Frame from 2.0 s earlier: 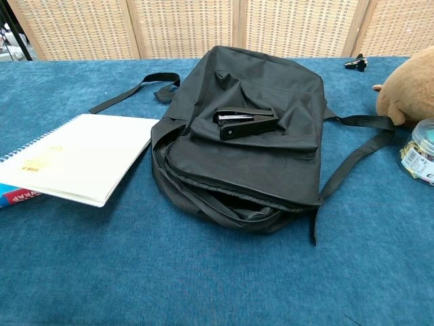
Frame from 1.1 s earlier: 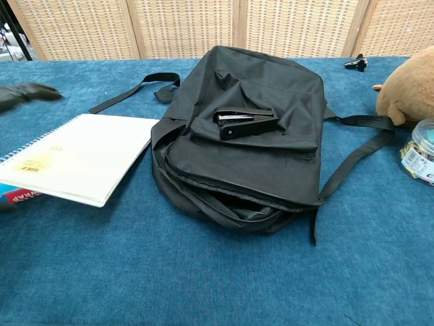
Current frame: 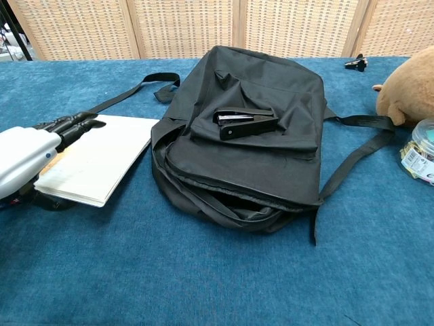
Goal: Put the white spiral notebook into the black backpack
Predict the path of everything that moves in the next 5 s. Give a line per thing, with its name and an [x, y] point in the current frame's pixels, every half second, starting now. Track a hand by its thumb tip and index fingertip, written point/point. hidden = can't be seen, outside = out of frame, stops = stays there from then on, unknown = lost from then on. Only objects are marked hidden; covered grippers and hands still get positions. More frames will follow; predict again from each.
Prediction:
white spiral notebook: [79, 156] [80, 144] [76, 119] [72, 73] [71, 69] [71, 69] [72, 69] [70, 69] [65, 72] [62, 67] [72, 56]
left robot hand: [75, 202]/[106, 124] [69, 176]/[82, 156] [67, 125]/[68, 114] [50, 49]/[53, 35] [49, 39]/[52, 26] [51, 39]/[54, 26] [52, 41]/[55, 27] [47, 40]/[51, 26] [40, 45]/[44, 30] [23, 35]/[28, 20] [2, 16]/[9, 0]
right robot hand: outside outside outside [428, 159]/[370, 92] [336, 178]/[283, 111] [265, 204]/[232, 149] [247, 209]/[225, 156] [251, 205]/[237, 162] [256, 188]/[259, 167] [266, 141]/[263, 128] [268, 112]/[269, 103]

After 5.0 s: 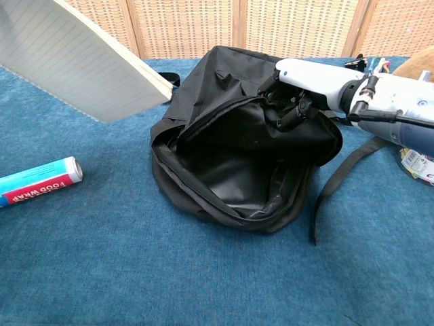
white spiral notebook: [69, 56] [108, 67] [121, 79] [129, 84] [148, 95] [169, 129] [184, 152] [204, 157] [218, 147] [228, 155] [235, 141]
left robot hand: [0, 17]/[7, 0] [32, 3]/[44, 0] [73, 33]/[82, 17] [83, 38]/[92, 23] [104, 56]/[108, 39] [131, 99]/[132, 85] [146, 141]/[151, 129] [165, 168]/[176, 155] [189, 170]/[202, 158] [205, 188]/[218, 176] [203, 177]/[232, 166]
right robot hand: [268, 113]/[269, 104] [270, 101]/[271, 92] [274, 94]/[275, 85] [275, 85]/[277, 77] [282, 80]/[283, 71] [286, 79]/[287, 70] [288, 78]/[289, 69] [290, 78]/[290, 69] [290, 76]/[290, 67] stops

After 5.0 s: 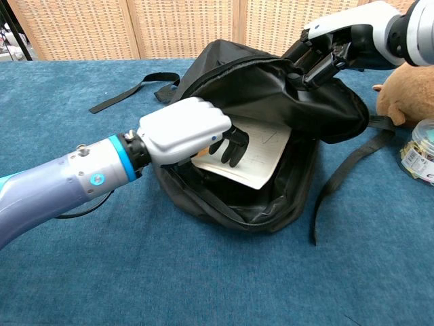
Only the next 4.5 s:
white spiral notebook: [235, 141] [244, 134] [242, 131] [242, 132] [236, 140] [229, 149] stops
left robot hand: [203, 177]/[232, 166] [228, 172]/[243, 160] [227, 164]/[239, 153] [228, 165]/[244, 149] [226, 175]/[255, 134] [205, 180]/[201, 133] [144, 156]/[146, 109] [73, 88]/[59, 50] outside outside
right robot hand: [290, 75]/[289, 65] [292, 75]/[292, 65] [298, 73]/[296, 63] [296, 72]/[296, 63] [302, 70]/[300, 60] [311, 71]/[310, 60] [311, 77]/[311, 67] [309, 105]/[302, 92] [316, 170]/[272, 110] outside

